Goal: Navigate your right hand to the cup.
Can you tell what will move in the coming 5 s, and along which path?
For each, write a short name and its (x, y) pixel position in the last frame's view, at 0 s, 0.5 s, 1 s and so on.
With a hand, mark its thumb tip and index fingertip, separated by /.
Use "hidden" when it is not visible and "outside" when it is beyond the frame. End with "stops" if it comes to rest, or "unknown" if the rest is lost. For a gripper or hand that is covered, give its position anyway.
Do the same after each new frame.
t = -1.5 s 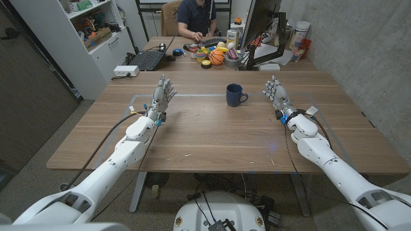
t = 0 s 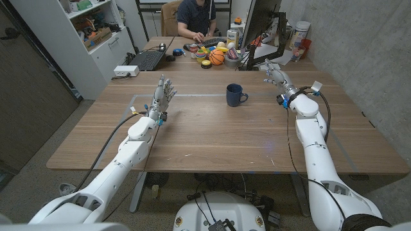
right robot hand: (266, 60)/(259, 66) (256, 58)/(255, 59) (245, 56)/(250, 52) (235, 59)/(242, 49) (227, 69)/(232, 51) (224, 78)/(228, 55) (223, 85)/(225, 64) (222, 91)/(224, 71) (221, 94)/(223, 75) (221, 96)/(222, 77) (220, 97)/(221, 79)

